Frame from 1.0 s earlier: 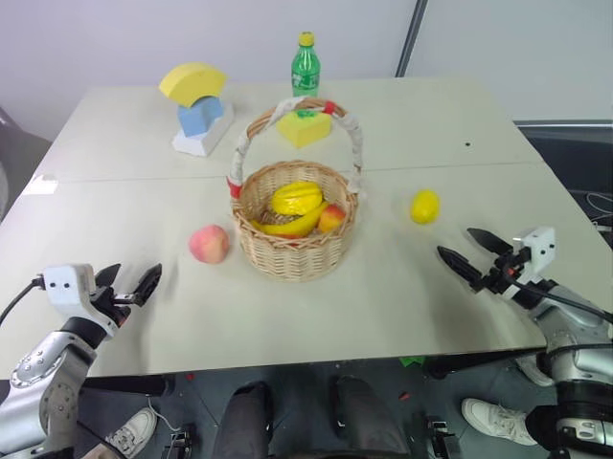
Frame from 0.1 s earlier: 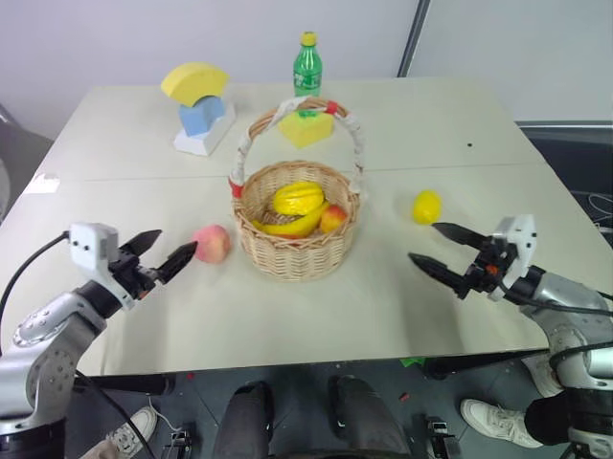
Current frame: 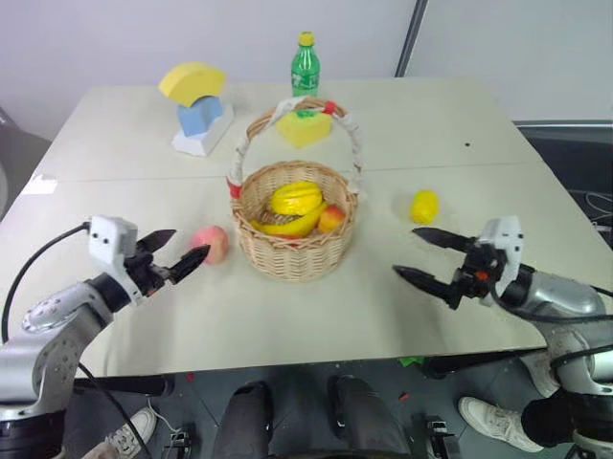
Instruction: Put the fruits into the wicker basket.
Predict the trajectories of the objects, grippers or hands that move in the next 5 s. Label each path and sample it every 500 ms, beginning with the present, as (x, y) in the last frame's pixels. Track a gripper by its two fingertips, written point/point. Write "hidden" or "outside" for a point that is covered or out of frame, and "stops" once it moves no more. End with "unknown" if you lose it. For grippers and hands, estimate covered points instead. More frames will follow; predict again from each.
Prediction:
pink peach: (210, 244) (210, 244) (198, 237) (261, 219) (324, 202) (321, 202) (317, 202) (323, 199) (317, 202) (343, 197) (434, 180)
yellow lemon: (425, 207) (425, 207) (425, 207) (428, 208) (431, 208) (399, 206) (357, 203) (305, 208) (260, 203) (288, 192) (386, 147)
wicker basket with fruit: (295, 203) (295, 203) (295, 203) (299, 202) (304, 201) (299, 201) (294, 201) (298, 201) (293, 201) (323, 190) (428, 148)
left gripper: (176, 230)/(211, 245) (203, 229)/(231, 249) (186, 226)/(212, 238) (240, 210)/(267, 233) (295, 195)/(322, 229) (269, 203)/(296, 237) (236, 210)/(263, 243) (234, 214)/(262, 250) (247, 222)/(273, 258) (256, 221)/(282, 257) (264, 221)/(290, 258)
right gripper: (392, 267)/(412, 230) (365, 284)/(379, 238) (363, 280)/(378, 233) (389, 239)/(413, 214) (416, 198)/(448, 194) (382, 207)/(409, 191) (340, 215)/(362, 186) (305, 212)/(329, 175) (344, 197)/(371, 173) (368, 159)/(386, 152) (468, 158)/(485, 139)

